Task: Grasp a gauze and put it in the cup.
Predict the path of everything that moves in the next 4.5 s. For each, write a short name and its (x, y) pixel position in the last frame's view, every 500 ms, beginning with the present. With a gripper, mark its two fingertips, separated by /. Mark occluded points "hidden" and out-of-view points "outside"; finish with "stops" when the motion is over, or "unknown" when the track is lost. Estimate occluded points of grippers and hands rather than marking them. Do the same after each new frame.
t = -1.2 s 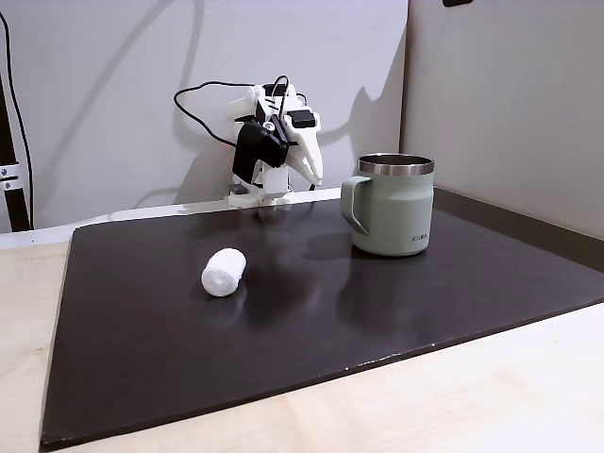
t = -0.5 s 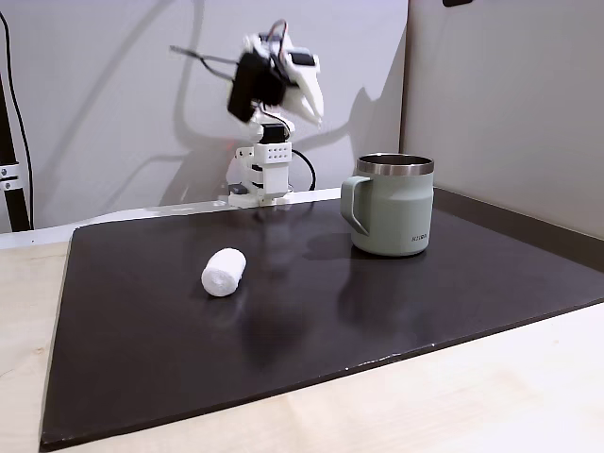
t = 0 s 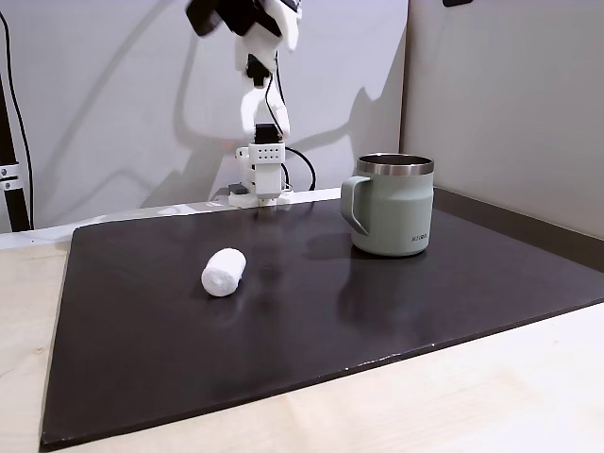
white gauze roll: (224, 272) (224, 272) (224, 272) (224, 272) (219, 272) (206, 264) (214, 214) (258, 176) (326, 148) (394, 119)
white robot gripper: (287, 51)/(293, 49) (220, 76)/(267, 63) (198, 140)/(252, 133) (195, 211)/(250, 209) (195, 261)/(243, 263) (194, 269)/(227, 272) (202, 223)/(233, 227) (246, 186)/(275, 188) (313, 155)/(342, 153) (379, 125)/(409, 119)

